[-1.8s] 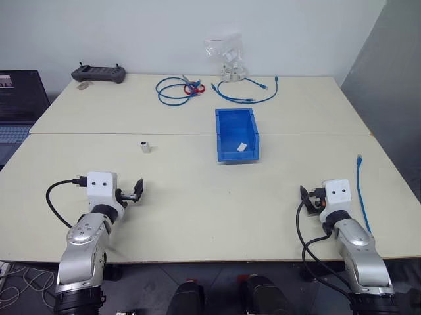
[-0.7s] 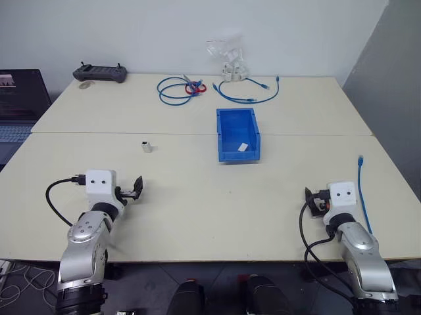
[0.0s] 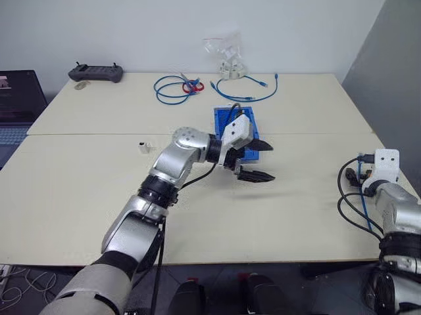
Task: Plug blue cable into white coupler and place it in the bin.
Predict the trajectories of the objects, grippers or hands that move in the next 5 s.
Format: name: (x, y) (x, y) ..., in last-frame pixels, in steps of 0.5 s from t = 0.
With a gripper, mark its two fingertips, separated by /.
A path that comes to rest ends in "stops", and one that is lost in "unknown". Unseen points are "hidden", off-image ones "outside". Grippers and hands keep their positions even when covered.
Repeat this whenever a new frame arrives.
blue cable with one plug: (362, 195) (362, 195) (324, 192) (267, 192) (231, 193) (229, 194) (230, 194) (247, 177) (264, 160) (270, 148) (271, 145)
left gripper: (275, 178)/(274, 149) (274, 181)/(274, 152) (226, 186)/(219, 159) (187, 213)/(170, 192) (178, 217)/(157, 198) (191, 217)/(185, 192) (187, 209)/(189, 192) (206, 198)/(206, 187) (225, 187)/(223, 182) (228, 182)/(227, 179) (230, 181)/(228, 178)
right gripper: (347, 169)/(370, 170) (349, 167)/(361, 169) (305, 178)/(310, 177) (244, 189)/(245, 186) (223, 198)/(227, 183) (251, 203)/(259, 180) (265, 200)/(280, 182) (251, 188)/(260, 176) (237, 176)/(241, 169) (233, 175)/(235, 169) (229, 173)/(231, 169)

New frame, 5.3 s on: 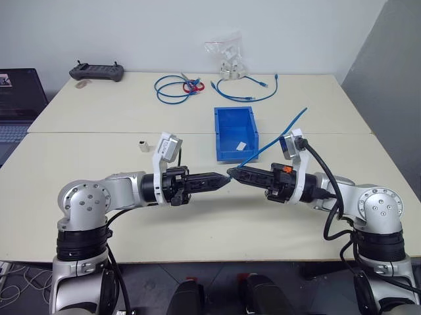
blue cable with one plug: (271, 144) (281, 140) (291, 136) (296, 134) (302, 132) (302, 132) (290, 137) (278, 143) (271, 146) (267, 145) (256, 146)
white coupler: (143, 146) (144, 146) (147, 144) (144, 144) (142, 143) (147, 146) (182, 166) (217, 186) (237, 197) (236, 197) (233, 197)
left gripper: (231, 180)/(229, 177) (192, 172)/(174, 170) (149, 161)/(117, 161) (148, 154)/(123, 153) (146, 147)/(130, 146) (152, 147)/(143, 145) (186, 169)/(179, 164) (220, 190)/(216, 182) (239, 203)/(238, 194) (238, 203)/(237, 194) (236, 204)/(234, 194)
right gripper: (227, 172)/(229, 169) (237, 164)/(239, 162) (247, 157)/(249, 154) (251, 154)/(253, 151) (255, 151)/(257, 148) (256, 152)/(258, 149) (249, 168)/(250, 164) (241, 184)/(241, 178) (236, 193)/(236, 186) (235, 193)/(236, 186) (231, 195)/(232, 188)

